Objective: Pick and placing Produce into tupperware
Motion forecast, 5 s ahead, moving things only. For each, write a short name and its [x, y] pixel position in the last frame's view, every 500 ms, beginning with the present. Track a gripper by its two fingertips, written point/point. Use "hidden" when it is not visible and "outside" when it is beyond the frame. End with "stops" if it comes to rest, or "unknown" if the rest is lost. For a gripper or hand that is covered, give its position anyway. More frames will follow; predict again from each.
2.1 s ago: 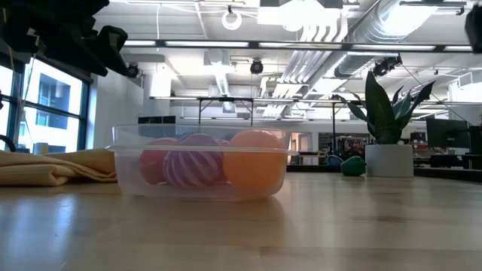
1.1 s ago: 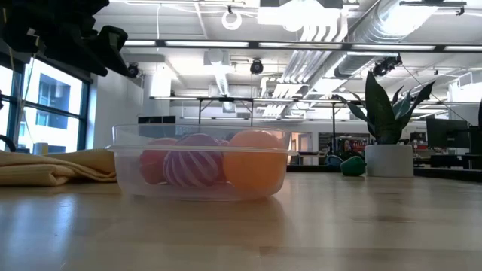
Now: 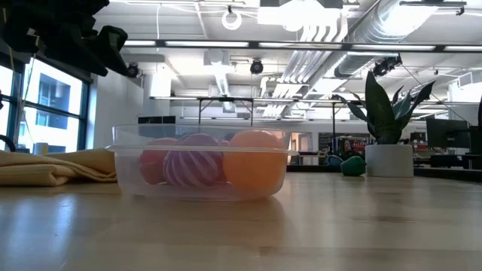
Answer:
small red fruit: hidden hidden hidden hidden hidden hidden hidden [305, 19] [259, 92] hidden hidden
robot's right gripper: outside outside outside outside outside outside outside [328, 35]/[325, 44] [255, 94]/[253, 99] [246, 165]/[244, 165] [246, 166]/[244, 166]

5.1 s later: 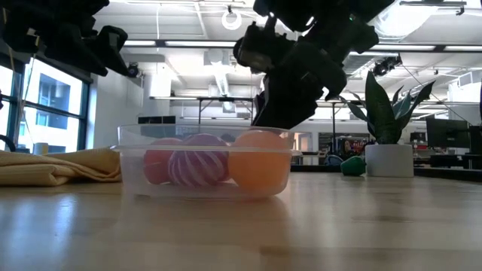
robot's right gripper: [244, 164]/[242, 164] [244, 163]/[241, 164] [247, 152]/[244, 153] [268, 144]/[265, 147] [331, 144]/[324, 144] [403, 85]/[395, 88] outside outside outside outside outside

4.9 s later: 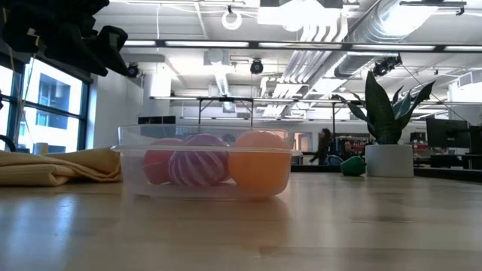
pink peach: hidden hidden hidden hidden hidden hidden hidden [428, 47] [313, 53] [258, 96] [252, 129]
robot's right gripper: outside outside outside outside outside outside outside outside [287, 48]/[287, 61] [249, 104]/[248, 114] [243, 144]/[242, 151]

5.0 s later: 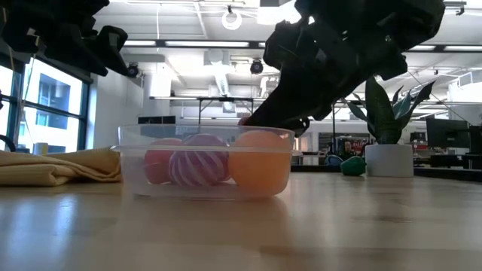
pink peach: [252, 129] [255, 131] [257, 135] [258, 138] [257, 138] [257, 139] hidden hidden hidden hidden hidden
clear plastic tupperware: [206, 162] [206, 162] [211, 161] [215, 161] [220, 162] stops
robot's right gripper: [243, 144]/[242, 151] [246, 147]/[245, 154] [250, 152]/[248, 157] [248, 153]/[247, 157] [246, 151]/[245, 155] [245, 150]/[245, 155] [234, 127]/[234, 139] [237, 21]/[236, 41] outside/[291, 5] [297, 56]/[302, 60] [309, 130]/[311, 129]

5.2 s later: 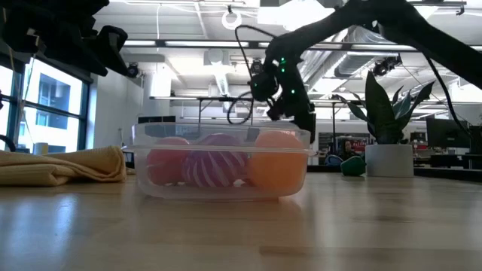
potted plant in white pot: [388, 132] [388, 132] [388, 132] [388, 132] [388, 132] [392, 132] [397, 131] stops
robot's right gripper: [310, 148]/[312, 145] [346, 161]/[347, 158] [352, 171]/[353, 166] [352, 171]/[354, 167] [351, 172]/[356, 168] [351, 173]/[356, 169] [371, 183]/[376, 179] [365, 186]/[370, 182] [361, 185]/[367, 181] [347, 182]/[355, 179] [354, 179]/[360, 177]

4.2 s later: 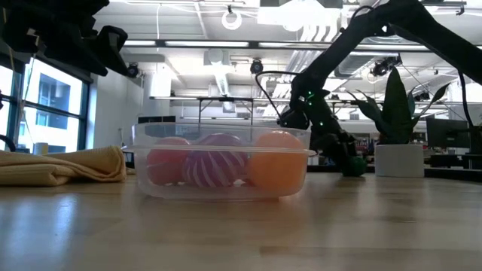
green toy vegetable: [354, 166] [354, 166] [353, 166] [353, 166] [353, 166] [354, 165] [318, 141] [270, 81] [233, 43] [240, 91] [246, 129]
robot's right gripper: [347, 183]/[355, 179] [352, 180]/[359, 177] [354, 179]/[360, 177] [352, 179]/[359, 177] [353, 179]/[359, 177] [354, 178]/[361, 176] [312, 154]/[319, 158] [248, 81]/[250, 96] [237, 50]/[232, 73] [249, 144]/[248, 151] [250, 155]/[249, 159]

